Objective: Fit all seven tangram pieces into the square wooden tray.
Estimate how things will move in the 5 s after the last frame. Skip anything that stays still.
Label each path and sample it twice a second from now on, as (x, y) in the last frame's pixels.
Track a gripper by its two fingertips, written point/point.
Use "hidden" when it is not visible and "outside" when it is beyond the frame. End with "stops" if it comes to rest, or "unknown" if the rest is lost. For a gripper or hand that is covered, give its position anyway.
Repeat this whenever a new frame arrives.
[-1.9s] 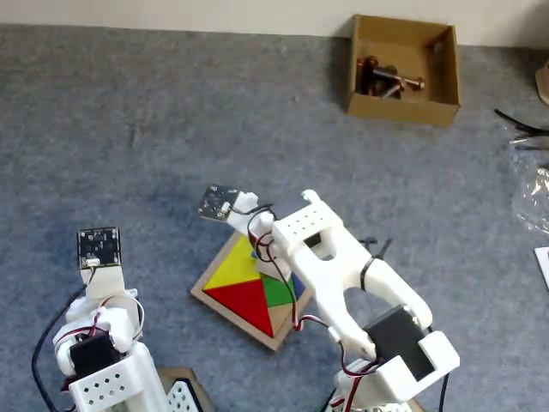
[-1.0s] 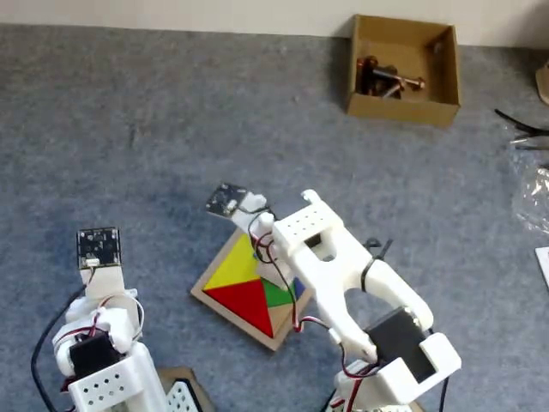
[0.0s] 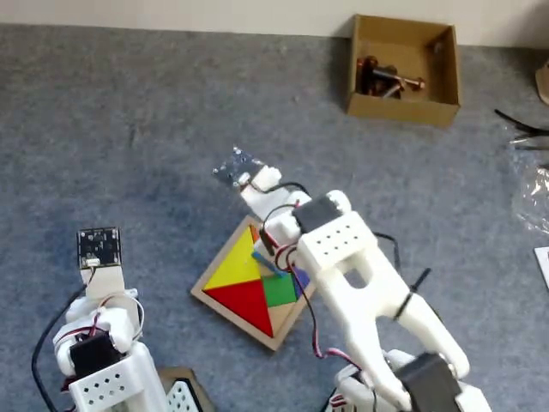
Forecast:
right gripper: (268, 257)/(276, 246) (271, 252)/(278, 243) (270, 255)/(277, 247) (263, 267)/(270, 259) (255, 279)/(261, 270) (246, 290)/(252, 282) (249, 287)/(255, 278) (252, 283)/(259, 275) (256, 280)/(263, 271) (252, 274)/(259, 266) (255, 267)/(261, 258)

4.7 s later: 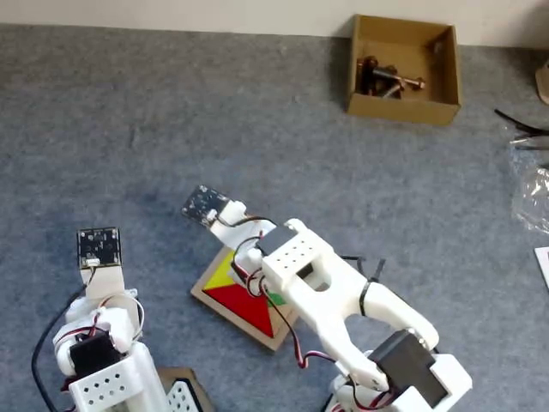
right gripper: (250, 270)/(256, 262) (258, 264)/(265, 256) (266, 258)/(273, 251) (273, 261)/(280, 253) (283, 252)/(290, 245) (327, 225)/(335, 221) (380, 224)/(389, 222) (388, 246)/(397, 244) (385, 271)/(395, 268) (380, 286)/(390, 284) (373, 288)/(382, 286)

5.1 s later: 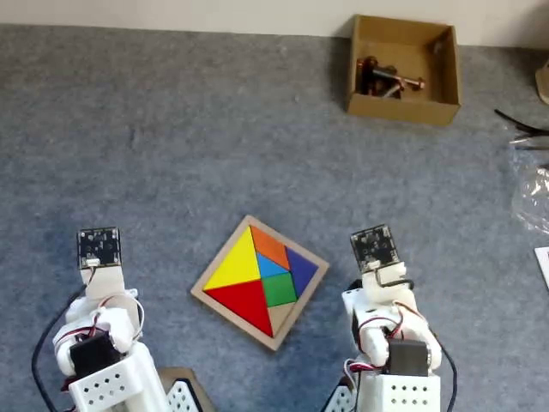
left gripper: (110, 289)/(118, 288) (110, 289)/(118, 288) (120, 288)/(128, 288) (141, 286)/(149, 288) (144, 285)/(153, 288) (148, 285)/(156, 288) stops

